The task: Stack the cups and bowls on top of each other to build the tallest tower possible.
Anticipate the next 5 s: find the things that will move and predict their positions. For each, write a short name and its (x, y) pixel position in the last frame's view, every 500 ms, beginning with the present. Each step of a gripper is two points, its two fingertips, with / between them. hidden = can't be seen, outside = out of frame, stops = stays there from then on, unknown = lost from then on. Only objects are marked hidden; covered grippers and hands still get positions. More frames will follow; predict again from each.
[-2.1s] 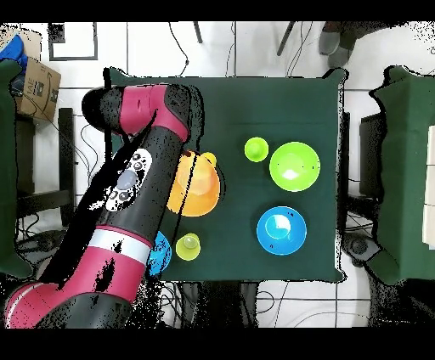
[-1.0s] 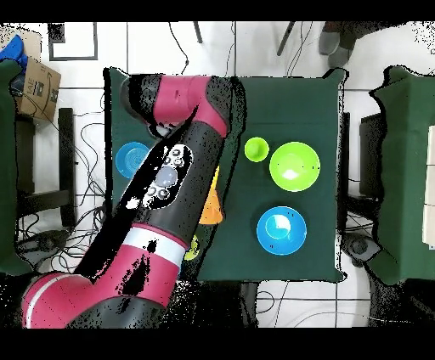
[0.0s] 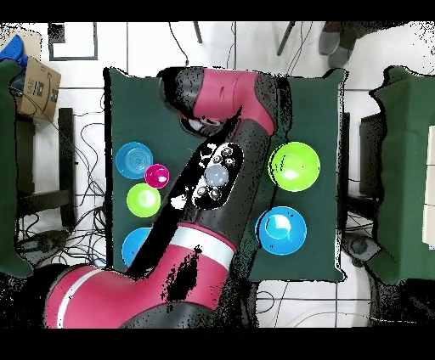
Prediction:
gripper: (235, 127)/(243, 138) (229, 120)/(238, 131) (221, 108)/(231, 118) (216, 107)/(226, 117) (223, 110)/(232, 120) (225, 117)/(234, 127) (212, 122)/(219, 134) (205, 125)/(211, 138) (201, 126)/(207, 139) (206, 109)/(213, 122) (203, 101)/(212, 114)

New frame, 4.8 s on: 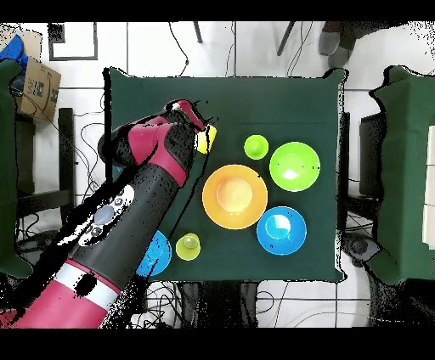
gripper: (205, 101)/(213, 113) (199, 113)/(207, 126) (192, 120)/(198, 135) (187, 117)/(194, 131) (187, 114)/(194, 129) (187, 110)/(194, 124) (187, 109)/(195, 123) (188, 109)/(195, 123) (188, 110)/(195, 124) (188, 108)/(195, 122) (198, 96)/(205, 111)

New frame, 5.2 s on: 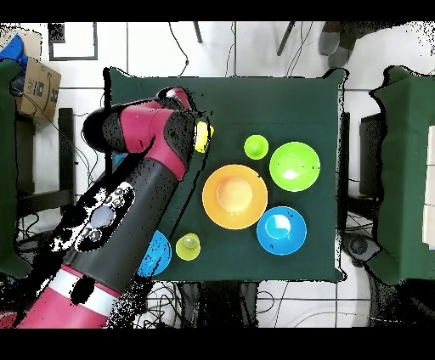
gripper: (200, 92)/(207, 107) (199, 93)/(205, 107) (196, 99)/(202, 113) (196, 102)/(203, 116) (197, 98)/(204, 111) (200, 104)/(207, 116) (197, 108)/(205, 120) (179, 112)/(187, 124) (179, 114)/(186, 127) (207, 115)/(214, 128) (215, 118)/(222, 131)

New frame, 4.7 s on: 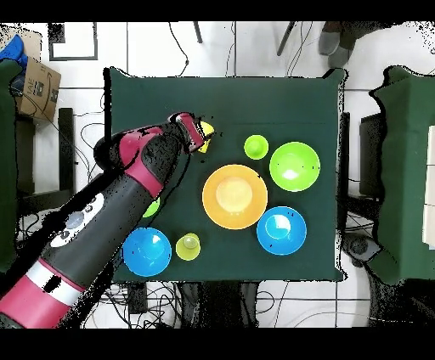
gripper: (212, 117)/(218, 130) (214, 118)/(221, 131) (207, 124)/(212, 137) (201, 124)/(207, 138) (190, 119)/(195, 133) (206, 115)/(213, 127) (214, 125)/(224, 135) (203, 133)/(216, 141) (196, 141)/(210, 146) (189, 146)/(204, 148) (184, 152)/(198, 154)

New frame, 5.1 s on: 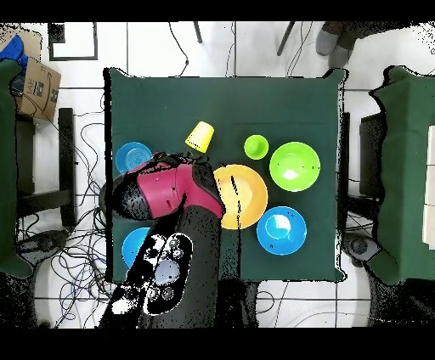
gripper: (185, 152)/(200, 155) (183, 150)/(196, 157) (168, 147)/(180, 156) (160, 143)/(172, 153) (165, 144)/(176, 154) (168, 151)/(178, 161) (165, 156)/(176, 165) (167, 154)/(177, 162) (172, 147)/(183, 155) (173, 148)/(183, 157) (159, 153)/(170, 162)

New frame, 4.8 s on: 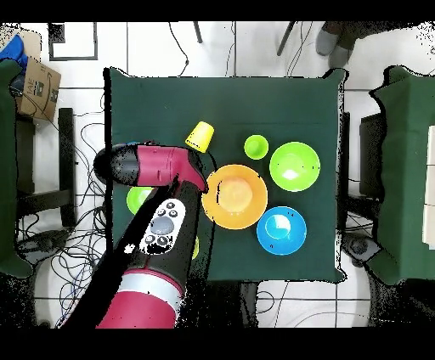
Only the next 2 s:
gripper: (165, 152)/(176, 160) (147, 152)/(158, 162) (143, 151)/(155, 160) (154, 150)/(166, 158) (175, 142)/(187, 151)

